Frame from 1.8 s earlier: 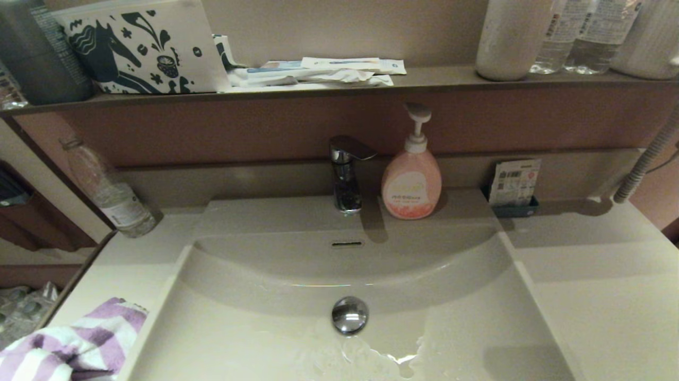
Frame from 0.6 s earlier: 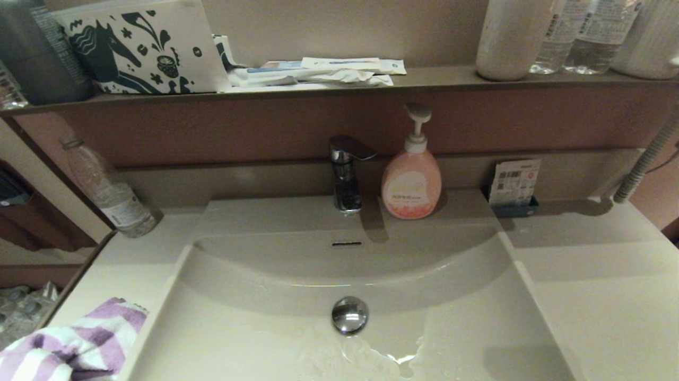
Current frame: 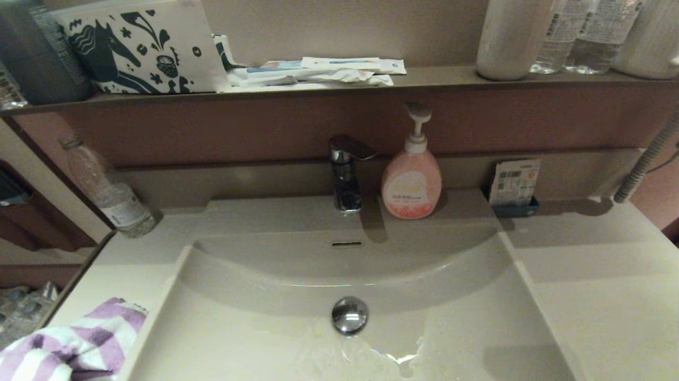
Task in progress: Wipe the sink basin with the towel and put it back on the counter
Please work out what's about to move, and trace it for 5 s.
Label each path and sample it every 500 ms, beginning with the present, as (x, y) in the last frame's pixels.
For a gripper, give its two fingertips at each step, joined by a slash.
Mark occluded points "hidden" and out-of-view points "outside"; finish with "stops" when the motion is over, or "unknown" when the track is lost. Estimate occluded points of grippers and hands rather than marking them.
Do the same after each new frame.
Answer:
right gripper: outside outside (427, 191)/(431, 188) (379, 175)/(383, 171) (355, 166)/(359, 163) (342, 155)/(346, 152) (349, 171)/(353, 168) (359, 184)/(363, 181) (365, 178)/(369, 175) (360, 168)/(364, 165) (346, 162)/(350, 159)

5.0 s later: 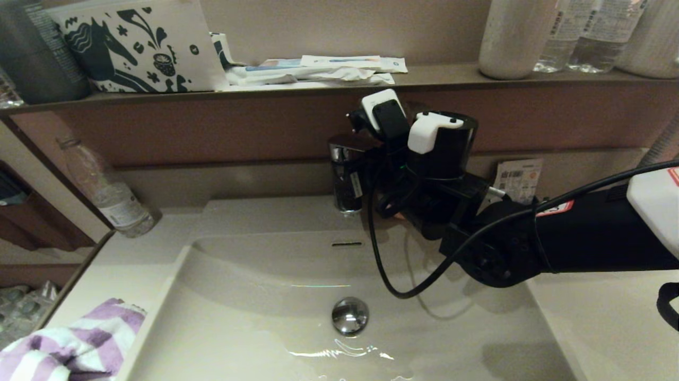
right gripper: (346, 162)/(350, 159) (344, 152)/(348, 149) (365, 153)/(369, 150) (399, 154)/(403, 150) (435, 155)/(439, 150) (471, 157)/(474, 149) (422, 147)/(426, 141) (368, 137)/(372, 132) (344, 135)/(348, 131) (346, 140)/(350, 136) (362, 147)/(366, 142)

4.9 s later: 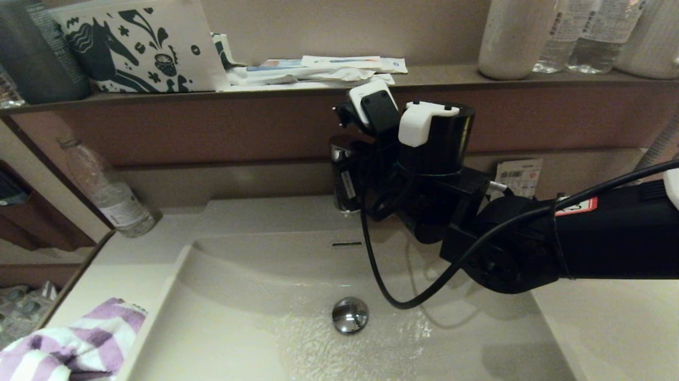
right gripper: (348, 145)/(352, 141) (450, 159)/(454, 153) (553, 173)/(556, 166) outside outside outside outside outside outside outside outside

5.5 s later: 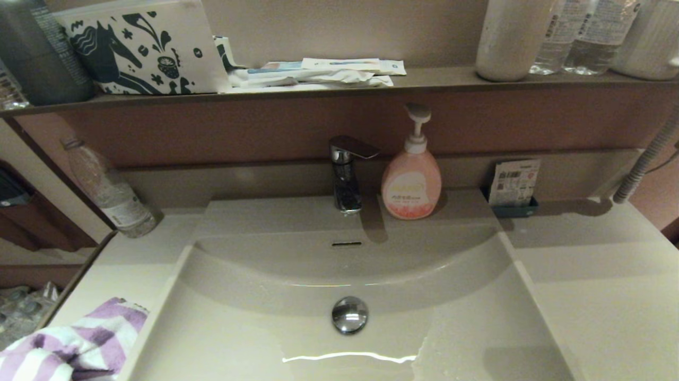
left gripper: outside outside outside outside outside outside outside outside (85, 378)/(32, 380) (93, 374)/(52, 380) (89, 372)/(68, 377)

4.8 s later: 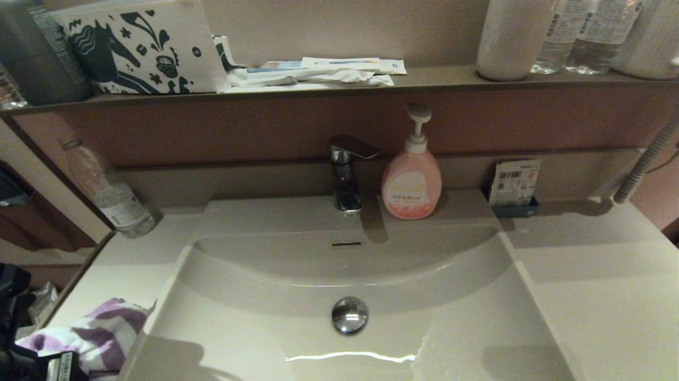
purple and white striped towel: (76, 349) (80, 346) (69, 335) (65, 309) (74, 270) (84, 231) (102, 224) (133, 265) (164, 305) (178, 319) (181, 320)
left gripper: (91, 376)/(62, 380) (85, 366)/(76, 372) (59, 331)/(53, 338) outside outside outside outside outside (187, 280)/(184, 287) (211, 272)/(207, 279) (242, 281)/(237, 288)

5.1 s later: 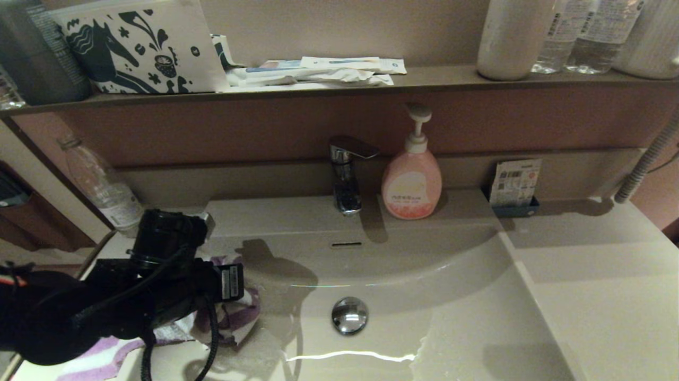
purple and white striped towel: (181, 321) (189, 322) (198, 324) (221, 322) (265, 312) (292, 300) (304, 289) (296, 301) (280, 314) (275, 319) (276, 318)
left gripper: (246, 284)/(241, 290) (262, 294)/(256, 300) (289, 302)/(284, 309) (327, 307)/(322, 313) (365, 302)/(361, 308) (390, 297)/(386, 303) (412, 288)/(408, 294) (385, 310)/(382, 316) (336, 329)/(334, 336) (300, 336)/(297, 343) (274, 340)/(270, 347)

